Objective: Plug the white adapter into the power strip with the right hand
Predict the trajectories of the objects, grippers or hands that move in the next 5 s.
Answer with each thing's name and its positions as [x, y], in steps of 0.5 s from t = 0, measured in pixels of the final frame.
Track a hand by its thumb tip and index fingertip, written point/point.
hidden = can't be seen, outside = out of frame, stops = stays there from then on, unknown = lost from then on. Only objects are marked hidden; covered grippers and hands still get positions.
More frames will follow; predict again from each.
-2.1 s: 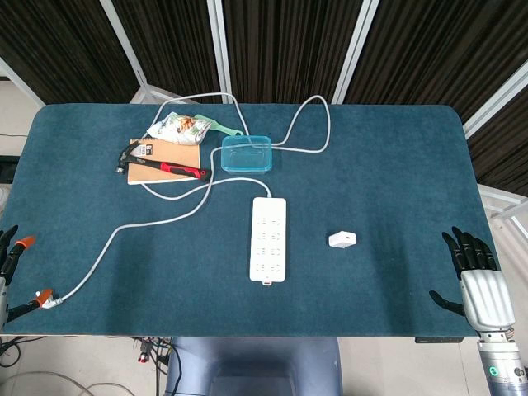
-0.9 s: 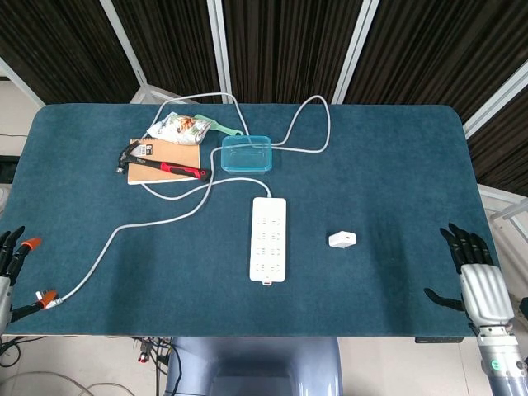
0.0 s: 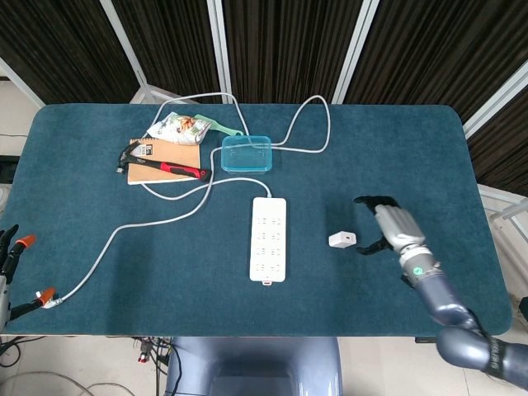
white adapter: [342, 239] [342, 239] [342, 239] [342, 239] [342, 239] [341, 239] [338, 236] [324, 234] [304, 234] [290, 232] [279, 233]
right robot hand: [357, 249]/[355, 200] [335, 253]/[335, 215] [337, 251]/[339, 221] [341, 249]/[343, 227] [341, 248]/[344, 231] [340, 247]/[343, 231] [337, 243]/[341, 227] [324, 242]/[325, 226] [303, 241]/[303, 225] [288, 240]/[289, 223] [276, 239]/[277, 223]

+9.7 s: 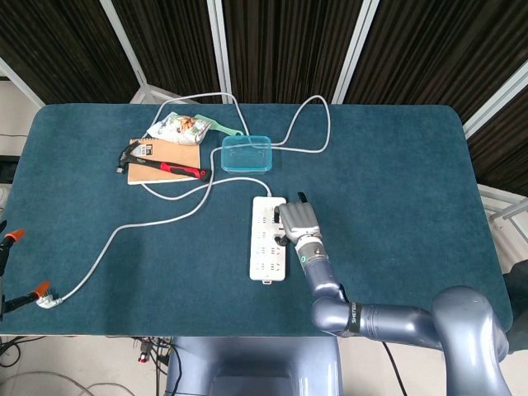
right robot hand: [276, 238]/[276, 222] [277, 241]/[275, 224] [282, 247]/[276, 215] [295, 241]/[289, 209] [297, 232]/[294, 218] [292, 216]/[288, 211] [285, 214]/[281, 208] [274, 226]/[270, 219] [265, 235]/[260, 227] [259, 239]/[254, 231] [256, 241]/[252, 233]

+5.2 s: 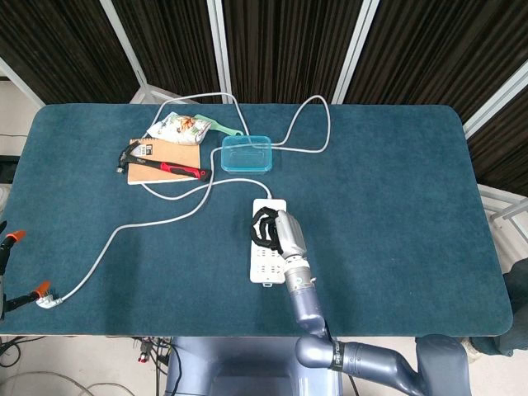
left robot hand: [49, 281]/[24, 231] [49, 281]/[25, 231] [48, 280]/[22, 230] [47, 280]/[21, 230] [47, 280]/[22, 231] [47, 280]/[22, 230] [47, 280]/[21, 229] [49, 282]/[23, 232] [49, 285]/[24, 233] [52, 289]/[36, 237] [50, 287]/[37, 235]
right robot hand: [256, 242]/[252, 234] [255, 242]/[251, 234] [252, 242]/[248, 234] [249, 243]/[245, 235] [251, 241]/[247, 234] [252, 242]/[248, 234] [252, 240]/[248, 233] [264, 219]/[260, 203] [335, 197]/[337, 158] [402, 249]/[401, 208] [417, 272]/[412, 233]

